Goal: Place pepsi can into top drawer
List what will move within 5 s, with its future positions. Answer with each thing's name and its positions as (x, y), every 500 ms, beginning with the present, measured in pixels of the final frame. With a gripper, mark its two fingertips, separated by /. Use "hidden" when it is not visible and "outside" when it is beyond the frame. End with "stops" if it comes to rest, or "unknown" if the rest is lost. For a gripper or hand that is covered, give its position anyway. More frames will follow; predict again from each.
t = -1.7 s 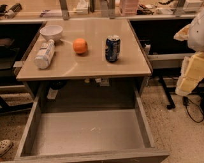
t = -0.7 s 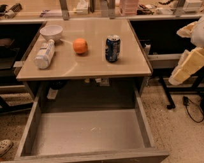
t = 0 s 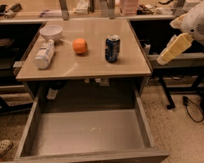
robot gripper: (160, 61)/(171, 24) (151, 60)/(161, 26) (142, 59)/(152, 28) (137, 58)/(147, 29) (128, 57)/(138, 31) (120, 57)/(130, 32) (115, 56)/(124, 35) (111, 56)/(119, 38) (111, 57)/(118, 38) (110, 58)/(117, 38) (108, 57)/(115, 39)

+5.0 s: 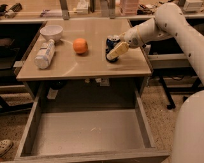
blue Pepsi can: (113, 49) (113, 48) (113, 47) (114, 49) (116, 55) (117, 60) (118, 64) (119, 70) (118, 76) (117, 83) (116, 91)
robot gripper: (108, 57)/(115, 39) (108, 54)/(114, 42) (108, 53)/(113, 43) (109, 54)/(114, 44) (111, 60)/(116, 50) (112, 65)/(117, 54) (113, 69)/(119, 58) (114, 75)/(120, 63) (113, 82)/(119, 70) (111, 88)/(117, 76) (110, 96)/(116, 85)

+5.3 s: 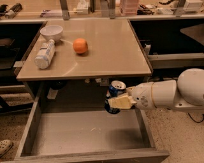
blue Pepsi can: (115, 97) (114, 104) (113, 107) (110, 110) (111, 111) (113, 111) (114, 111) (115, 111) stops
robot gripper: (109, 103)/(115, 91) (108, 109)/(114, 98) (107, 111)/(113, 101) (104, 115)/(112, 105) (103, 116)/(114, 107) (105, 115)/(116, 107) (107, 115)/(120, 108) (108, 115)/(121, 108) (109, 115)/(122, 108) stops

